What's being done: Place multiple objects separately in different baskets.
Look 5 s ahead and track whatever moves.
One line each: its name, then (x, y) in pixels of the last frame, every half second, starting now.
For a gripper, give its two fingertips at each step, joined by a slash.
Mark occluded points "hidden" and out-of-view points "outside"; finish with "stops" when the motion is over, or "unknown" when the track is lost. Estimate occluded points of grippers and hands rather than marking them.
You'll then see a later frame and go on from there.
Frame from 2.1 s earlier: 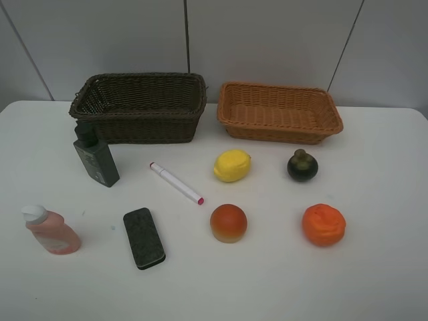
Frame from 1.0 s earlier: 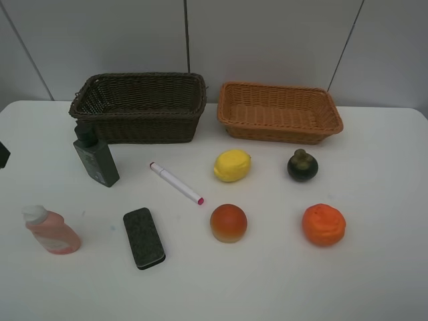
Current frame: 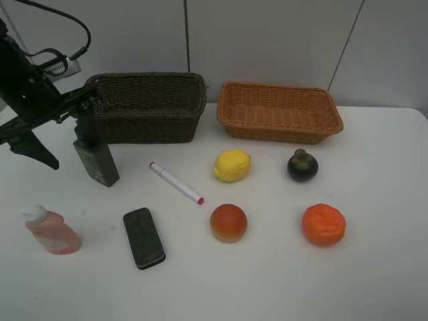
dark green bottle: (97, 156) (97, 156) (97, 156) (99, 155) (102, 129) (105, 83) (108, 45) (113, 90) (113, 94) (118, 93) (118, 93)
left gripper: (58, 169)/(102, 143) (67, 154)/(105, 124) (75, 156)/(110, 130) (81, 166)/(113, 143) (86, 133)/(115, 119) (90, 80)/(116, 73) (95, 46)/(117, 40) (98, 87)/(122, 82) (83, 84)/(118, 76) (40, 71)/(88, 60) (6, 155)/(44, 140)

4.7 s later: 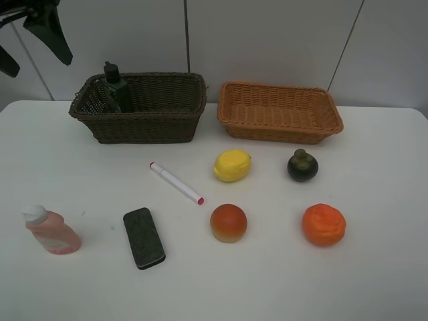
pink bottle with white cap: (53, 231) (53, 231) (53, 231) (53, 231) (53, 231) (54, 232) (57, 210) (64, 187) (92, 161) (120, 135) (144, 113)
left gripper: (15, 76)/(69, 65) (1, 199)/(30, 182) (0, 246)/(44, 219) (9, 235)/(66, 207) (27, 243)/(79, 215) (34, 251)/(85, 223) (44, 223)/(80, 204) (58, 192)/(82, 179) (84, 150)/(110, 136) (111, 108)/(138, 92) (131, 70)/(160, 54)

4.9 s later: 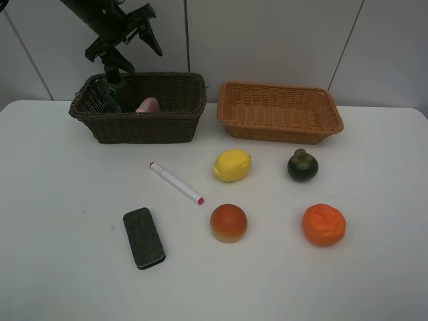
black board eraser: (144, 238) (144, 238) (144, 238) (144, 238) (144, 238) (144, 238) (144, 238) (144, 238) (144, 238) (144, 238) (151, 211)
left gripper: (134, 72)/(161, 56) (116, 61)/(153, 46) (95, 102)/(143, 93) (76, 214)/(133, 213) (100, 237)/(151, 235) (113, 243)/(161, 239) (117, 246)/(164, 238) (121, 247)/(166, 237) (124, 249)/(166, 239) (127, 253)/(164, 245) (135, 224)/(168, 218)

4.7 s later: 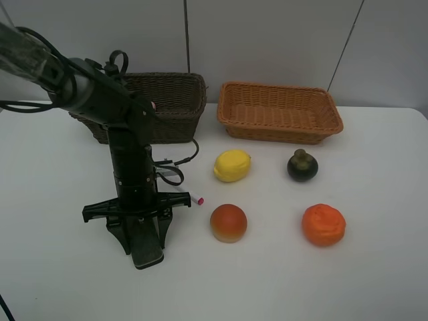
black board eraser: (144, 238) (156, 190) (168, 143) (180, 95) (181, 96) (181, 100) hidden hidden hidden hidden hidden
white marker with pink ends: (177, 183) (177, 183) (177, 183) (177, 183) (177, 183) (177, 183) (177, 183) (177, 183) (177, 183) (177, 183) (167, 191)
left gripper: (128, 255)/(163, 248) (142, 200)/(172, 195) (155, 145)/(182, 142) (169, 90)/(191, 89) (181, 93)/(196, 90) (193, 99)/(200, 94) (186, 173)/(192, 155) (183, 198)/(188, 175) (181, 206)/(185, 180) (179, 204)/(183, 183) (180, 206)/(182, 189)

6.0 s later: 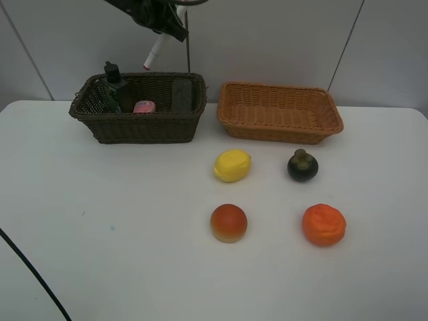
white marker with pink ends: (165, 37) (175, 65) (185, 93) (187, 100) stops
left gripper: (183, 41)/(187, 33) (181, 39)/(184, 28) (180, 37)/(181, 23) (117, 50)/(118, 36) (35, 68)/(37, 56) outside outside outside outside outside outside

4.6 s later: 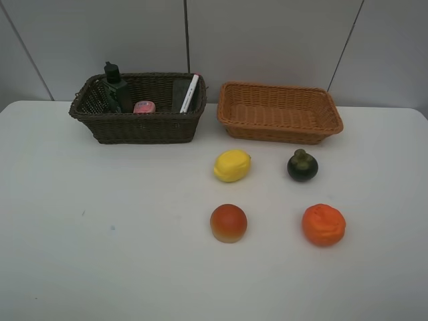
orange tangerine: (324, 225) (324, 225) (324, 225) (324, 225) (324, 225) (324, 225) (324, 225) (327, 223) (314, 171) (302, 120) (259, 100)
right gripper: outside outside outside outside (308, 218)/(358, 213) (298, 222)/(347, 218) (297, 241)/(345, 236) (305, 238)/(346, 231) (296, 178)/(334, 172) (287, 118)/(323, 113) (287, 106)/(324, 103)

